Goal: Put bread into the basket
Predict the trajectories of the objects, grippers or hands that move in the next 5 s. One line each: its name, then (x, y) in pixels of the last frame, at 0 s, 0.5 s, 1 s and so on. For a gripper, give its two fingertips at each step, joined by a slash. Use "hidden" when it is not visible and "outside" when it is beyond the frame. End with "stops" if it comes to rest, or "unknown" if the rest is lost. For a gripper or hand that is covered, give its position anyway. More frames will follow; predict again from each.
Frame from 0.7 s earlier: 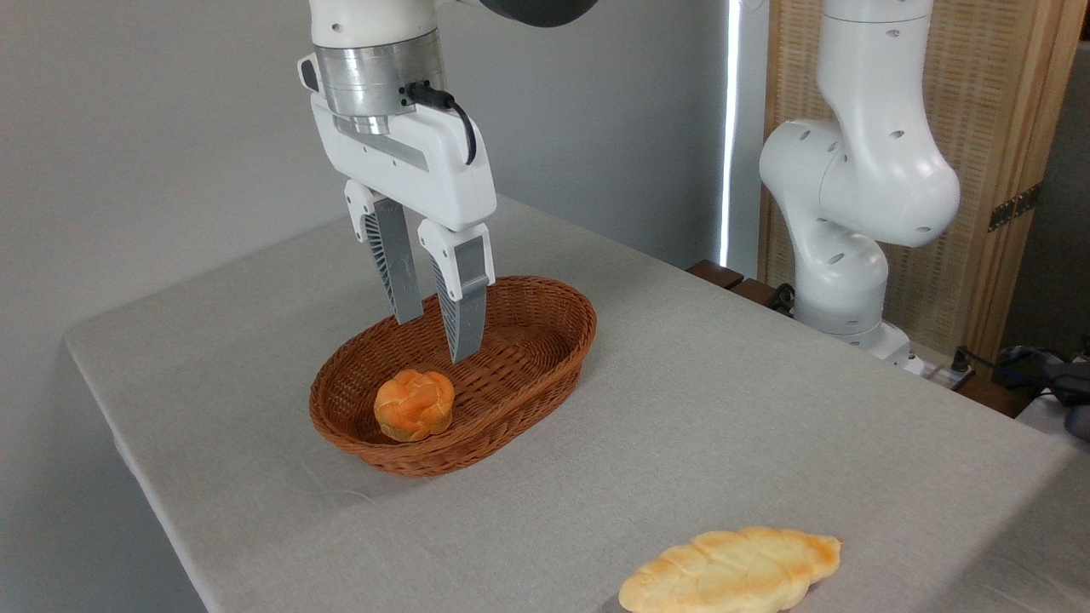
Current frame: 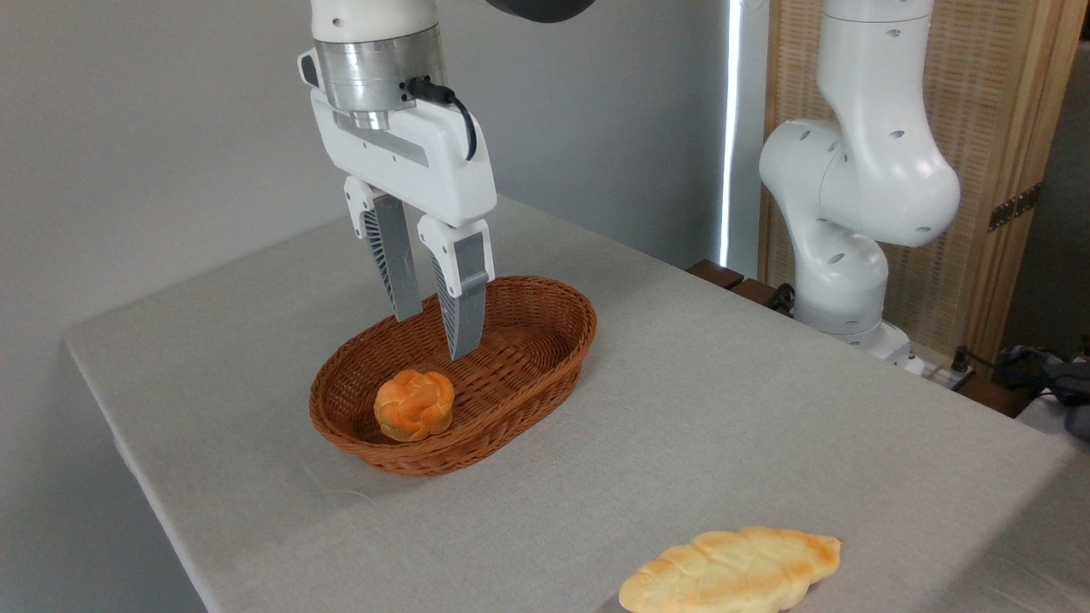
long pale yellow bread: (731, 574) (731, 574) (731, 574) (731, 574) (731, 575) (732, 575) (732, 576) (732, 576) (691, 536) (588, 438) (516, 371)
white robot gripper with gray fingers: (404, 318)/(456, 359) (483, 388)/(536, 440) (562, 457)/(615, 520) (630, 515)/(682, 586) (653, 527)/(703, 596) (676, 539)/(725, 607) (690, 547)/(737, 611) (691, 551)/(733, 611) (653, 518)/(689, 570) (554, 425)/(593, 466) (484, 363)/(526, 394)

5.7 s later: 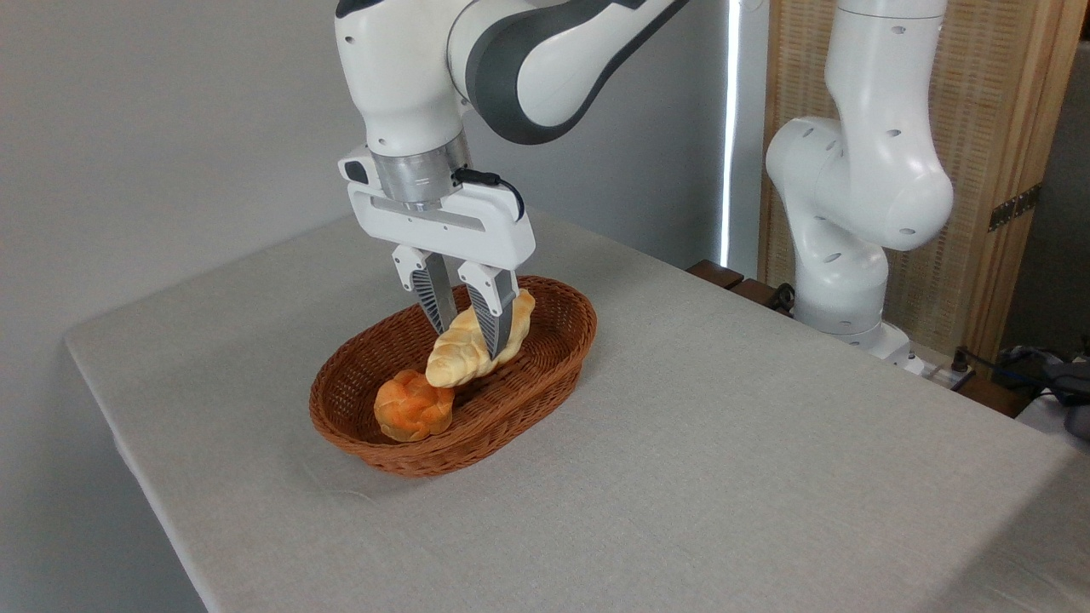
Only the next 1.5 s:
long pale yellow bread: (480, 339) (493, 362) stops
white robot gripper with gray fingers: (450, 339)/(494, 359) (444, 339)/(501, 359) (401, 306)/(460, 332) (405, 306)/(455, 342)

